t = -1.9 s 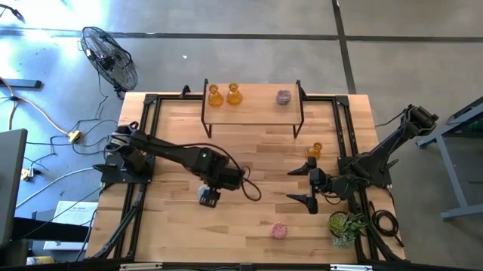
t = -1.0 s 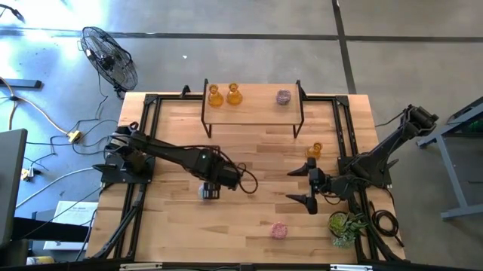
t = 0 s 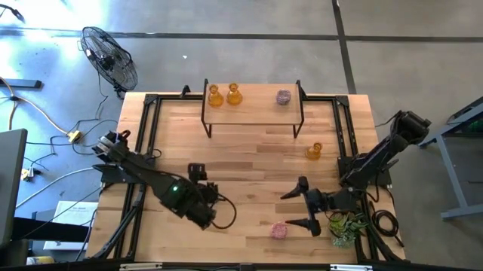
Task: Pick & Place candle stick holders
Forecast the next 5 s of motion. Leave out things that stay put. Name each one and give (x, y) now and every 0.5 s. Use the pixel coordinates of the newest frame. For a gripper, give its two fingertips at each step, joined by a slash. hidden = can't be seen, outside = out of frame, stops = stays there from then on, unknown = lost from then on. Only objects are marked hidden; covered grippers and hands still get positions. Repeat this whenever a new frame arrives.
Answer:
robot's left gripper: (207, 178)/(207, 194) (205, 187)/(204, 203) (222, 200)/(222, 217) (226, 202)/(224, 219) (228, 220)/(224, 237) (232, 221)/(228, 239) (232, 214)/(229, 232) (230, 207)/(227, 232) (229, 211)/(226, 236) (207, 200)/(208, 223) (194, 181)/(197, 203)

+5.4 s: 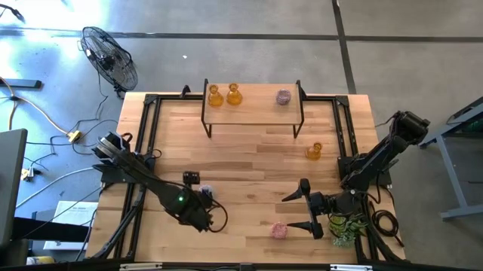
blue glass candle holder: (205, 193) hidden hidden hidden hidden hidden hidden hidden hidden hidden (239, 127)
robot's left gripper: (196, 183)/(194, 203) (205, 184)/(202, 204) (208, 185)/(205, 204) (211, 190)/(207, 209) (207, 190)/(203, 209) (209, 194)/(207, 210) (209, 195)/(207, 209) (206, 190)/(203, 204) (220, 172)/(217, 188) (231, 137)/(229, 152) (244, 120)/(242, 134)
robot's right gripper: (288, 225)/(283, 202) (288, 225)/(283, 202) (288, 225)/(283, 202) (288, 225)/(283, 202) (288, 225)/(283, 202) (288, 225)/(283, 202) (288, 224)/(283, 201) (288, 224)/(283, 201) (299, 236)/(289, 211) (300, 237)/(291, 211) (292, 226)/(288, 201)

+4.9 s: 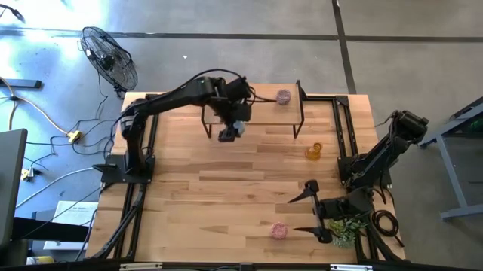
blue glass candle holder: (237, 127) (245, 126) (243, 128) (246, 122) (249, 115) (252, 112) (254, 111) (255, 110) stops
robot's left gripper: (242, 123)/(239, 136) (251, 121)/(247, 135) (249, 123)/(244, 137) (251, 123)/(246, 136) (255, 110)/(251, 123) (257, 110)/(254, 123) (258, 106)/(255, 119) (260, 104)/(258, 117) (261, 103)/(259, 116) (260, 99)/(259, 117) (266, 97)/(264, 117)
robot's right gripper: (295, 229)/(289, 204) (283, 195)/(289, 173) (280, 187)/(288, 166) (277, 188)/(284, 166) (277, 188)/(284, 167) stops

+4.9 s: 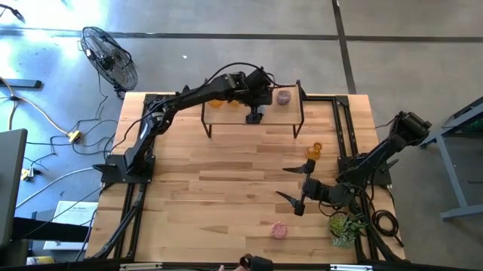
robot's left gripper: (263, 95)/(262, 115) (275, 97)/(271, 118) (248, 131)/(239, 152) (229, 182)/(216, 204) (197, 221)/(190, 249) (173, 232)/(177, 259) (193, 205)/(204, 229) (201, 187)/(213, 207) (203, 179)/(217, 197) (230, 188)/(236, 209) (263, 193)/(259, 217)
robot's right gripper: (277, 192)/(282, 170) (277, 192)/(282, 170) (277, 194)/(281, 173) (293, 193)/(305, 172) (304, 202)/(312, 181) (293, 178)/(305, 161) (291, 157)/(306, 142) (296, 135)/(312, 125) (298, 117)/(315, 110) (291, 132)/(306, 121) (293, 147)/(307, 134)

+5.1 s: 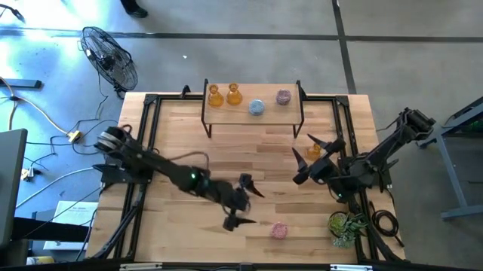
robot's left gripper: (265, 197)/(258, 221) (234, 166)/(228, 190) (210, 144)/(212, 167) (206, 134)/(209, 154) (207, 130)/(209, 150) (207, 130)/(209, 148) (209, 136)/(207, 154) (209, 138)/(207, 156) (209, 139)/(207, 157) (209, 139)/(206, 157) (209, 143)/(205, 160)
robot's right gripper: (293, 148)/(307, 135) (301, 129)/(316, 117) (302, 109)/(320, 102) (280, 128)/(291, 116) (288, 124)/(299, 113) (295, 124)/(307, 113) (289, 131)/(299, 119) (284, 134)/(294, 122) (282, 138)/(291, 125) (281, 141)/(289, 128) (277, 149)/(282, 135)

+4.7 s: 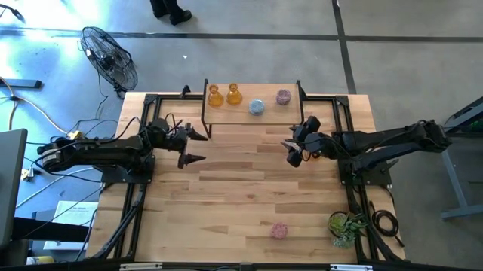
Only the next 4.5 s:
robot's right gripper: (281, 143)/(288, 129) (277, 147)/(283, 133) (289, 147)/(298, 136) (301, 151)/(308, 141) (307, 150)/(319, 144) (312, 153)/(325, 148) (313, 150)/(326, 144) stops

